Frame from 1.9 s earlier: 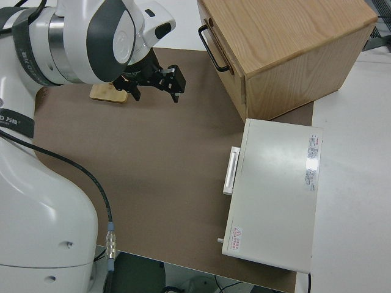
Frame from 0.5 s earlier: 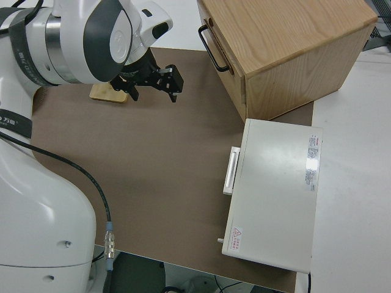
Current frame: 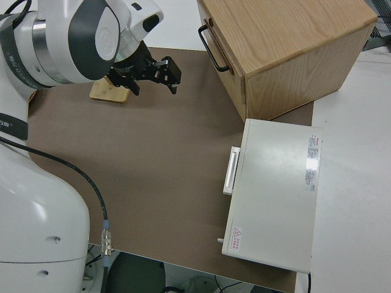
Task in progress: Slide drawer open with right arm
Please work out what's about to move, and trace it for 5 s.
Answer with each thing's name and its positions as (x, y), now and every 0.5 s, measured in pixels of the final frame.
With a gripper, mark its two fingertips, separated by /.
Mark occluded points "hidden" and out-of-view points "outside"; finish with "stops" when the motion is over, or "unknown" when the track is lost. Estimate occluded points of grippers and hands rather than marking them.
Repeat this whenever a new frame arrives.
robot's right gripper: (174, 91)/(140, 93) (172, 76)/(144, 88) (167, 62)/(149, 81) (170, 53)/(162, 75) (169, 43)/(168, 64) (172, 38)/(175, 59) (175, 37)/(181, 58) (185, 34)/(190, 55) (194, 32)/(199, 54) (207, 28)/(211, 50) (214, 33)/(216, 43)

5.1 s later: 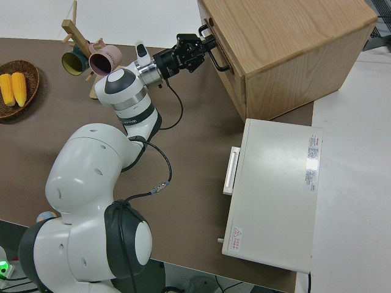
wooden drawer with black handle: (261, 34) (256, 37) (250, 39) (236, 46) (217, 55) (198, 64) (191, 67) (185, 70) stops
small green carton: hidden hidden (230, 60) (218, 65) (199, 73) (180, 81) (173, 85) (167, 88) stops
robot's right gripper: (215, 37)/(216, 42) (215, 37)/(216, 42) (207, 40)/(208, 44) (186, 50)/(187, 54) (165, 58)/(167, 62) (148, 65)/(150, 69) (137, 71)/(139, 74) (132, 73)/(134, 77) (123, 69)/(129, 80) (116, 67)/(127, 85) (117, 69)/(127, 87)

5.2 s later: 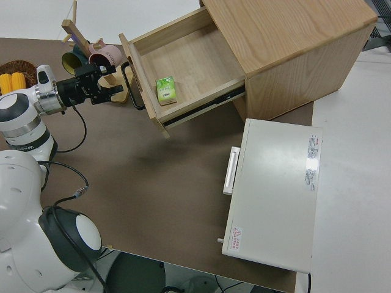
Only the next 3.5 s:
robot's right gripper: (116, 69)/(123, 87) (105, 77)/(103, 92) (102, 80)/(91, 92) (106, 82)/(85, 89) (119, 78)/(91, 82) (148, 83)/(115, 83) (173, 89)/(138, 86) (182, 98)/(148, 94)

